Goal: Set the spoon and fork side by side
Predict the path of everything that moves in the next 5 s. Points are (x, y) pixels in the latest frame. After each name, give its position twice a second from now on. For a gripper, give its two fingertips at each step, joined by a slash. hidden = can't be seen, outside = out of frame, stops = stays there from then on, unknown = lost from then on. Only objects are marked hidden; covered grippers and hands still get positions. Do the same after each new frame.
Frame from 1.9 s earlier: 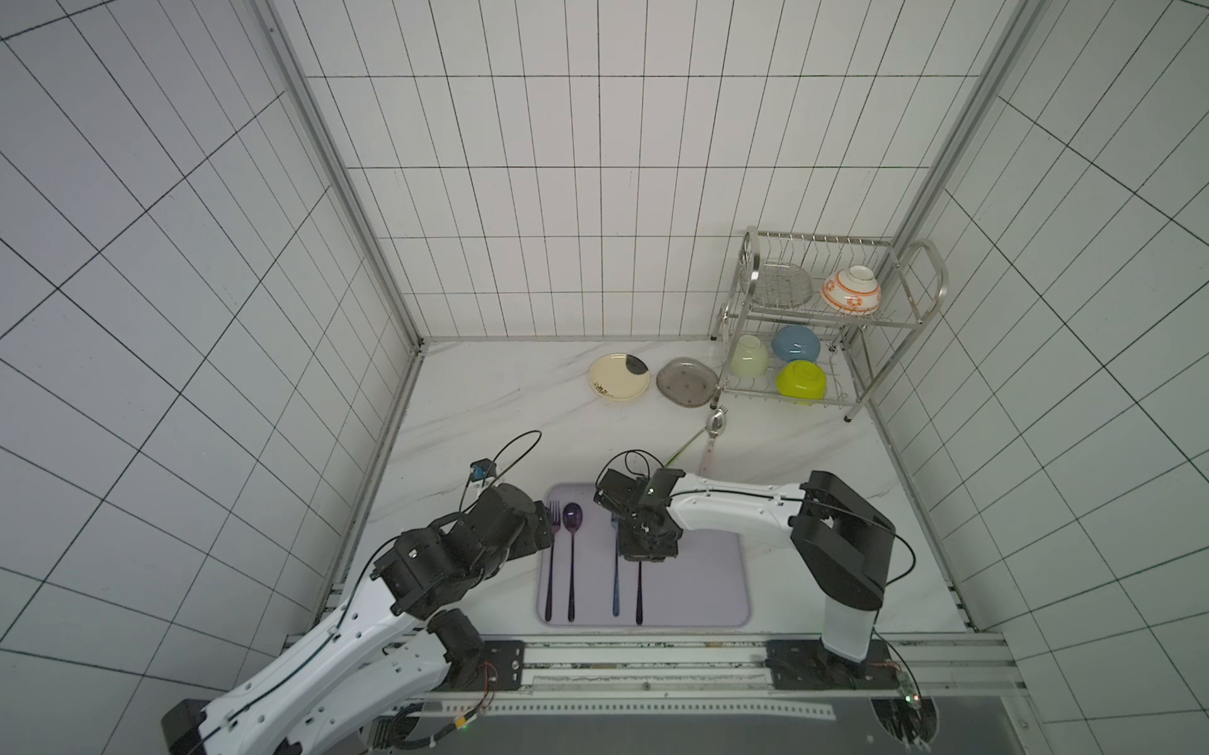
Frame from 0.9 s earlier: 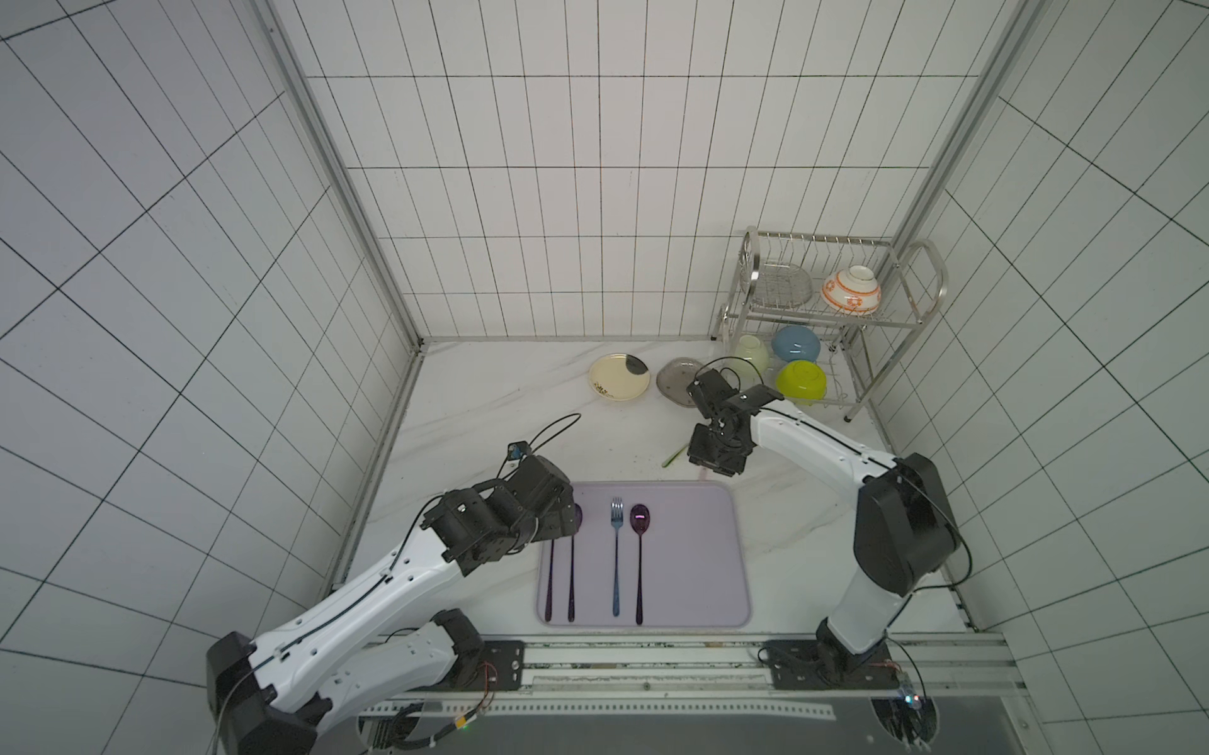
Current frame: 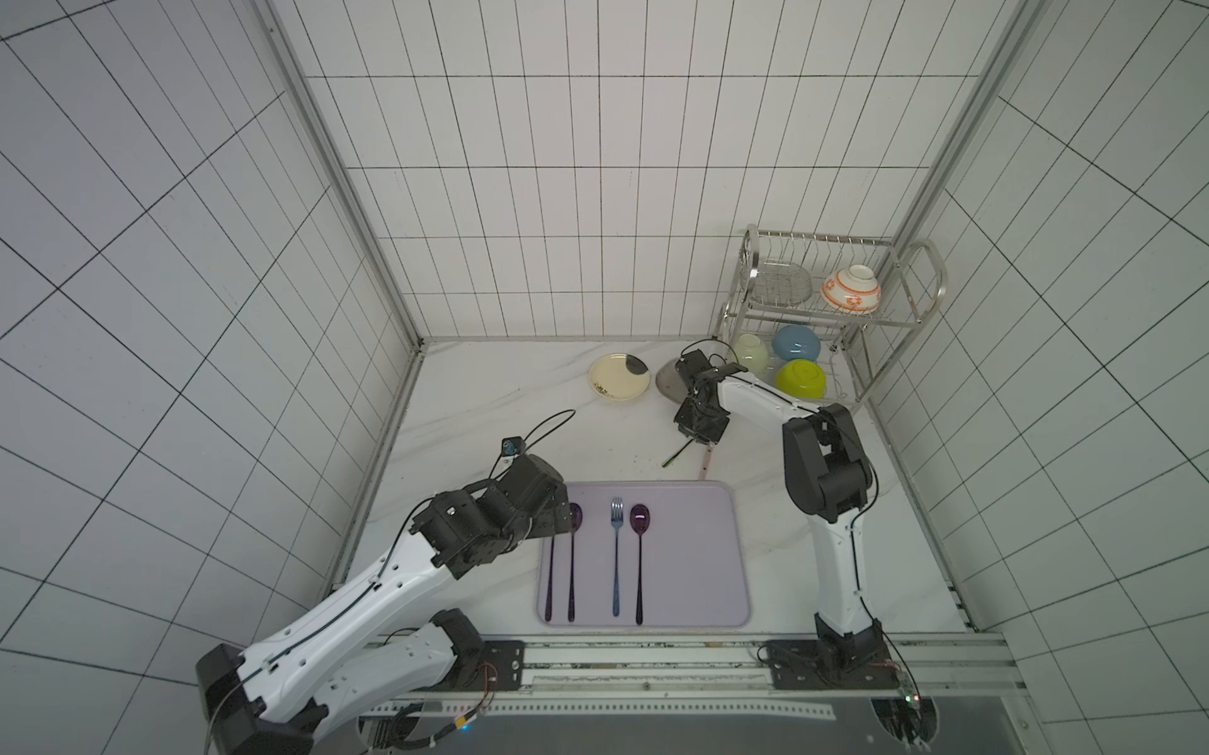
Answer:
green-handled fork: (691, 440) (686, 436) (686, 436) (684, 436) (684, 436) (688, 436) (681, 436) (676, 438) (676, 451) (670, 479) (669, 485)
robot's right gripper: (690, 433)/(699, 438) (689, 430)/(689, 430) (686, 420)/(686, 420) (681, 426)/(694, 432) (683, 424)/(696, 429) (693, 422)/(699, 425) (684, 423)/(685, 424) (683, 413)/(683, 413) (685, 422)/(685, 422) (710, 498)/(710, 498) (685, 485)/(701, 489)

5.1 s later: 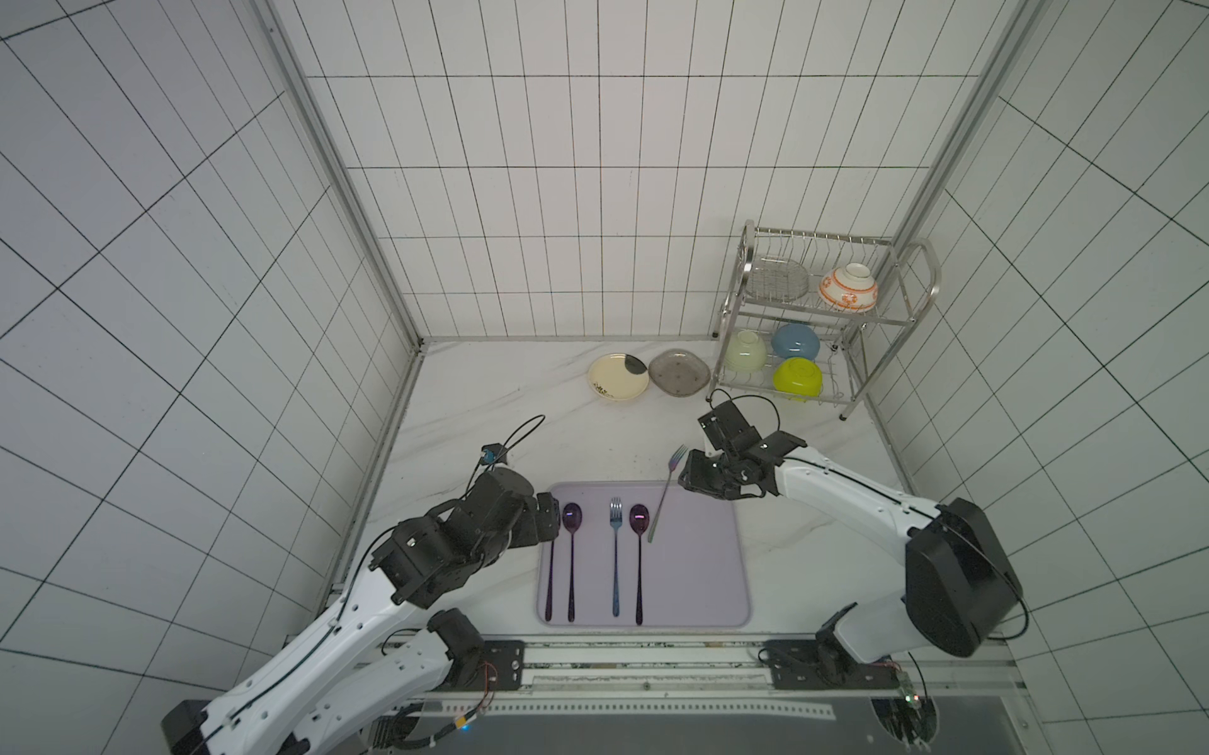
green-handled fork: (669, 485) (667, 487) (665, 491) (665, 491) (668, 493) (683, 501) (694, 522) (698, 549) stops
robot's right gripper: (679, 481)/(694, 485) (660, 488)/(675, 492) (658, 492)/(670, 496) (659, 490)/(668, 492) (665, 490)/(666, 490) (678, 488)/(680, 488) (703, 528)/(704, 528) (699, 549)/(700, 549) (692, 549)/(696, 549) (684, 540)/(700, 539) (692, 529)/(709, 531)

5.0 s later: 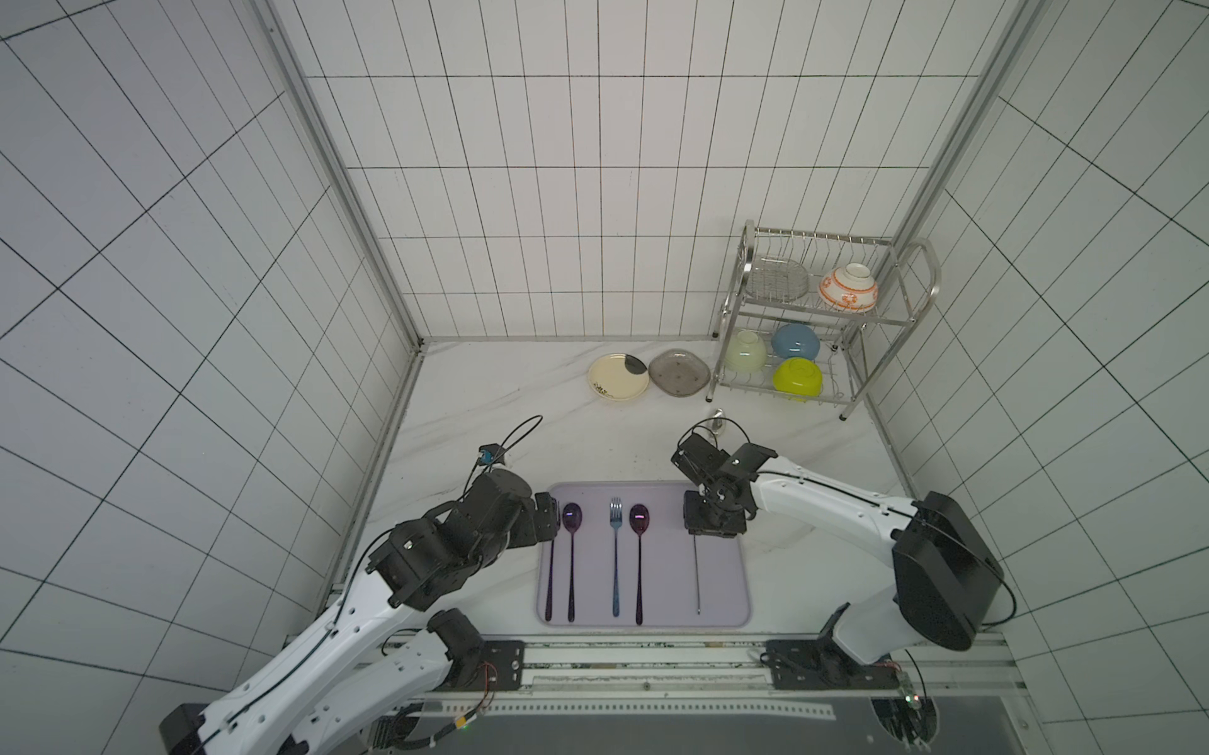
robot's right gripper: (692, 529)/(709, 531) (690, 539)/(699, 540) (693, 541)/(693, 541) (679, 541)/(679, 542) (681, 540)/(684, 541) (694, 540)/(701, 542) (681, 549)/(699, 549) (682, 554)/(689, 554) (686, 554)/(688, 555) (688, 561)/(696, 561) (696, 523)/(717, 526)

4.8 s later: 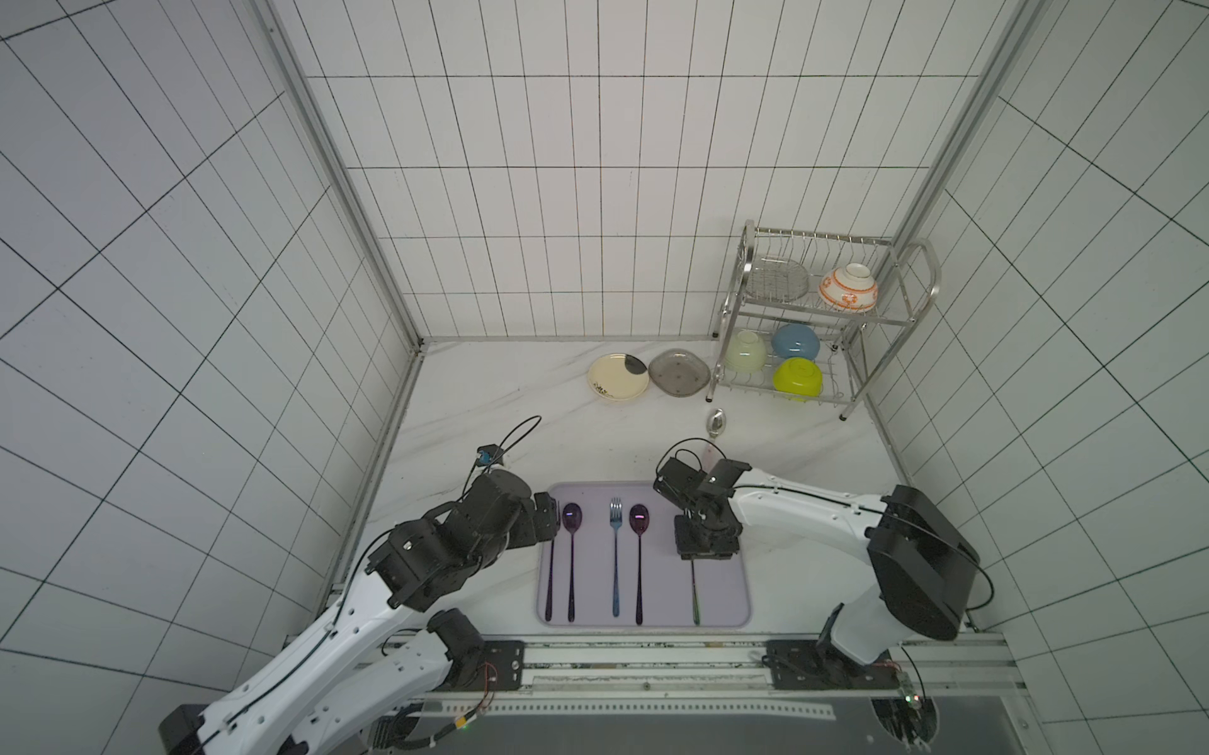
pink-handled spoon: (712, 438) (712, 438) (712, 438) (712, 438) (713, 438) (716, 433) (721, 439) (735, 521) (729, 533) (722, 545) (716, 557)
robot's right gripper: (688, 555)/(708, 555) (721, 469)/(739, 476) (705, 445)/(717, 449) (709, 447)/(714, 448) (711, 442)/(715, 443) (713, 422)/(717, 423) (715, 404)/(719, 404) (729, 507)/(734, 507) (715, 549)/(719, 549) stops

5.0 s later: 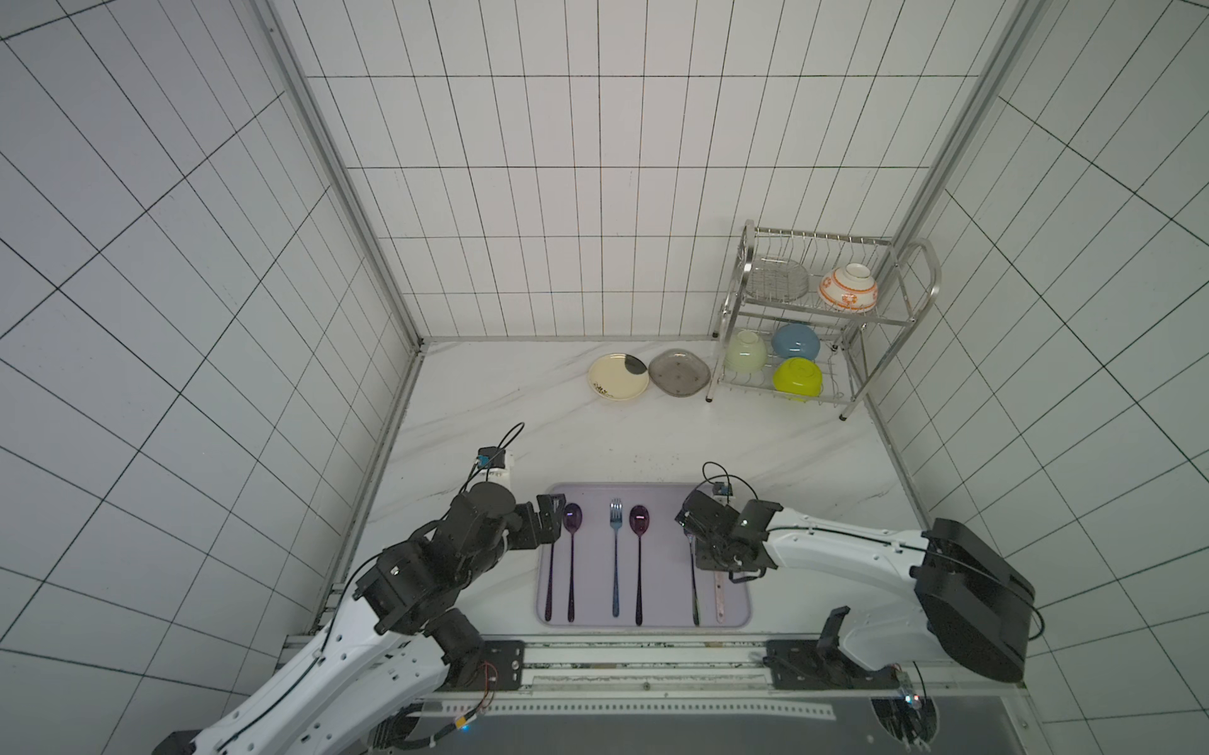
robot's left gripper: (514, 503)/(562, 499) (514, 503)/(562, 499) (514, 503)/(562, 499) (514, 506)/(563, 500) (566, 559)/(610, 565) (603, 560)/(625, 563) (542, 469)/(591, 461) (437, 464)/(483, 447) (448, 435)/(492, 424) (460, 431)/(503, 424) (458, 431)/(501, 423)
robot's right gripper: (713, 554)/(718, 555) (711, 554)/(718, 554) (708, 553)/(715, 553) (698, 535)/(719, 535) (701, 531)/(722, 532) (722, 523)/(742, 526) (764, 483)/(815, 496) (799, 468)/(846, 481) (792, 436)/(837, 444) stops

